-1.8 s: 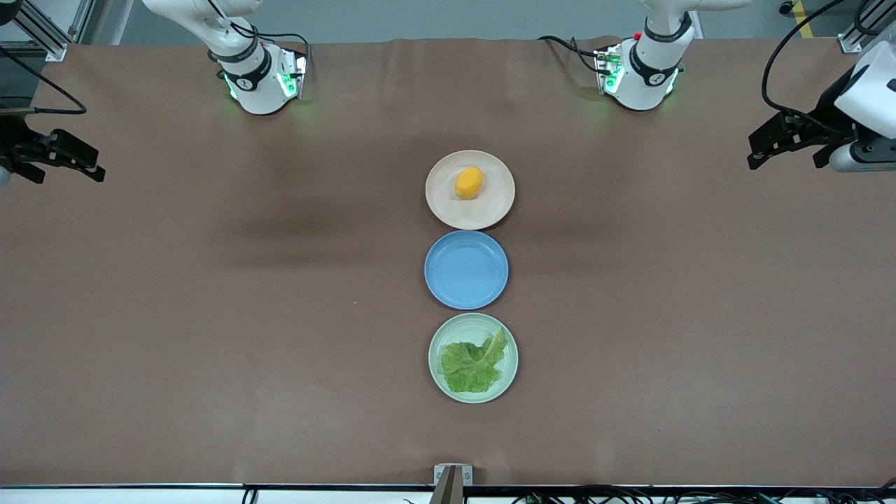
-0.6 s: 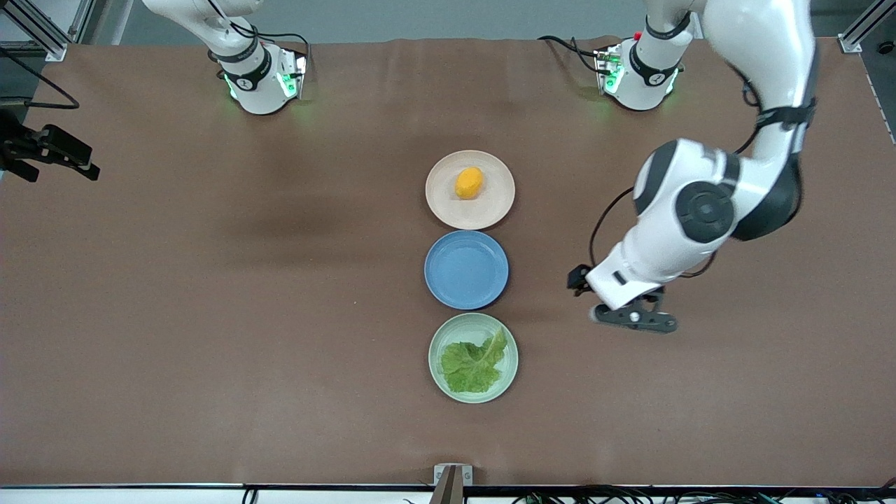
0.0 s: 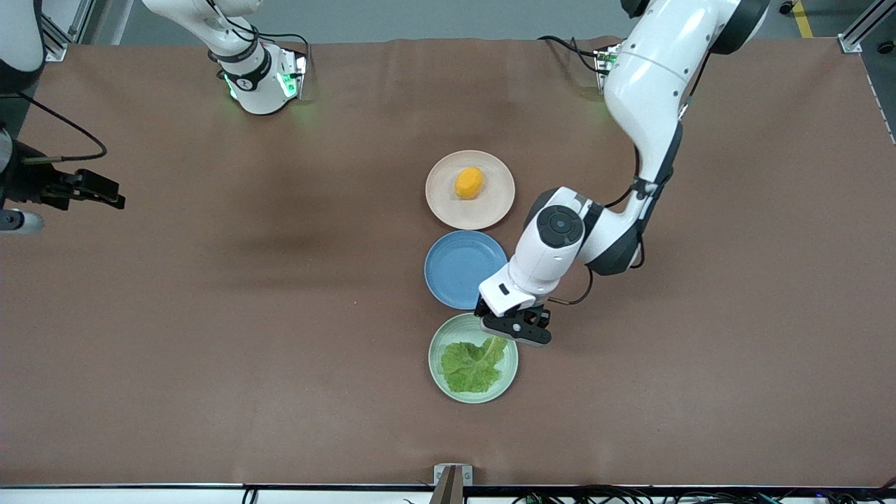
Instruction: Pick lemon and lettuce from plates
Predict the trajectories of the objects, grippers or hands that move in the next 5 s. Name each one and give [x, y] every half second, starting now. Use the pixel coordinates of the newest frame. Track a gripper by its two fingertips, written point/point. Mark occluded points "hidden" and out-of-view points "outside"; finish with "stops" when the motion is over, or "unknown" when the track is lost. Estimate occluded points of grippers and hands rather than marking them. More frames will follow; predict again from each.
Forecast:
yellow lemon: [469, 182] [469, 182] [469, 182] [469, 182] [469, 182] [469, 182] [469, 182] [466, 187] [422, 229] [325, 286] [266, 295]
green lettuce leaf: [473, 364] [473, 364] [473, 364] [473, 365] [475, 372] [504, 390] [590, 362] [630, 329] [647, 310] [652, 304] [654, 300]
robot's left gripper: [484, 325]/[517, 334] [478, 343]/[504, 352] [481, 349]/[501, 357] [483, 350]/[495, 355] [488, 357]/[490, 358] [521, 371]/[523, 372] [615, 342]/[617, 343] [639, 305]/[640, 306] [663, 288]/[665, 288] [659, 289]/[676, 291] [679, 295]/[726, 299]
robot's right gripper: [70, 204]/[121, 203] [133, 182]/[181, 189] [256, 147]/[300, 163] [365, 150]/[400, 170] [425, 163]/[456, 183] [447, 177]/[473, 197] [456, 178]/[482, 196] [462, 177]/[480, 189] [427, 214]/[448, 226] [313, 281]/[336, 290] [250, 293]/[275, 296]

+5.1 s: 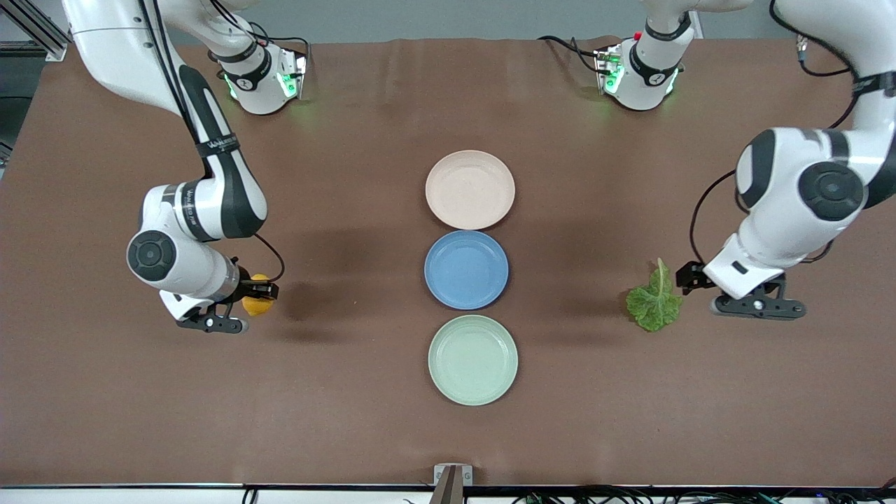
robot's left gripper: [687, 290]/[736, 294] [744, 269]/[803, 271] [775, 217]/[839, 219] [776, 169]/[840, 168] [766, 157]/[828, 157] [766, 151]/[828, 151] [763, 150]/[825, 151] [760, 150]/[821, 151] stops
robot's right gripper: [246, 293]/[271, 295] [241, 285]/[264, 285] [240, 285]/[263, 284] [239, 290]/[263, 290] [241, 290]/[264, 290] [228, 293]/[264, 293] [193, 295]/[233, 295] [113, 277]/[158, 278] [66, 267]/[118, 269] [75, 254]/[127, 256] [74, 234]/[125, 236]

